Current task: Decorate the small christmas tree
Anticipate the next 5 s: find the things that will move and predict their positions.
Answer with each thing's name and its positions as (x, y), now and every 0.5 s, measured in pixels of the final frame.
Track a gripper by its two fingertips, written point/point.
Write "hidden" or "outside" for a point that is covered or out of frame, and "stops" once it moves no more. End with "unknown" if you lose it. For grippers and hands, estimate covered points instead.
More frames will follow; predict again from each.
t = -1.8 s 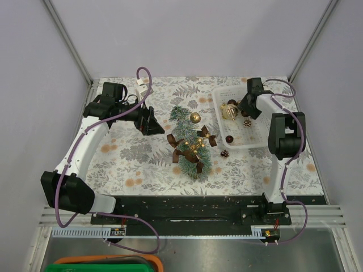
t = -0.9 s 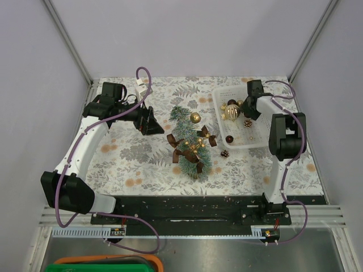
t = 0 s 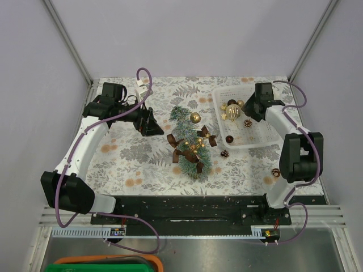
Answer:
brown ball ornament: hidden (240, 126) (230, 142) (221, 155) (219, 152) (219, 154) (219, 157) (219, 158) (222, 158) (222, 156) (219, 152)
robot's left gripper: (157, 122)/(164, 132) (157, 124)/(164, 133) (160, 125)/(165, 134) (166, 129)/(171, 139) (171, 133)/(175, 142) (172, 134)/(175, 142) (174, 135)/(177, 143) (175, 135)/(177, 141) (176, 137)/(177, 138) stops
robot's right gripper: (244, 110)/(252, 116) (235, 124)/(243, 129) (226, 153)/(232, 157) (217, 155)/(222, 158) (215, 153)/(220, 156) (214, 155)/(219, 157) (214, 159)/(219, 161) (215, 159)/(221, 160) (217, 160)/(225, 161) (217, 158)/(224, 159) (214, 154)/(220, 155)

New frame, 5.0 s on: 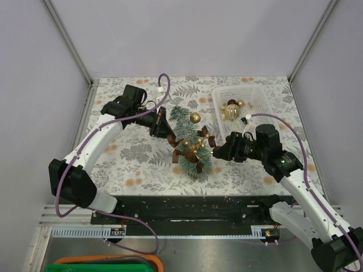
robot's right gripper: (214, 154)/(220, 155) (212, 154)/(218, 155) (211, 156)/(218, 156) (210, 156)/(216, 156) (210, 153)/(217, 153) (210, 151)/(217, 151) (213, 160)/(220, 160) (208, 168)/(215, 167) (210, 159)/(217, 158) (212, 156)/(219, 155) (212, 154)/(220, 153)

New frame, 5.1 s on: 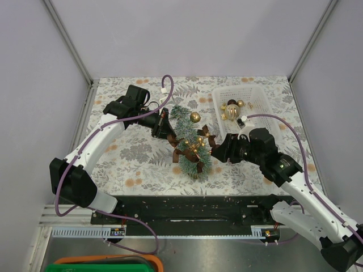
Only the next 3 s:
brown ball ornament: (217, 151) (217, 151) (217, 153) (216, 157) (213, 161) stops
robot's left gripper: (178, 139)/(178, 139) (178, 139)/(178, 139) (178, 139)/(178, 139) (178, 139)/(178, 139) (178, 139)/(178, 139) (175, 135)/(177, 141) (151, 125)/(158, 134)
robot's right gripper: (212, 153)/(220, 152) (212, 153)/(220, 152) (213, 156)/(221, 156) (212, 157)/(221, 157) (213, 158)/(223, 157) (218, 157)/(229, 157) (229, 141)/(244, 142)

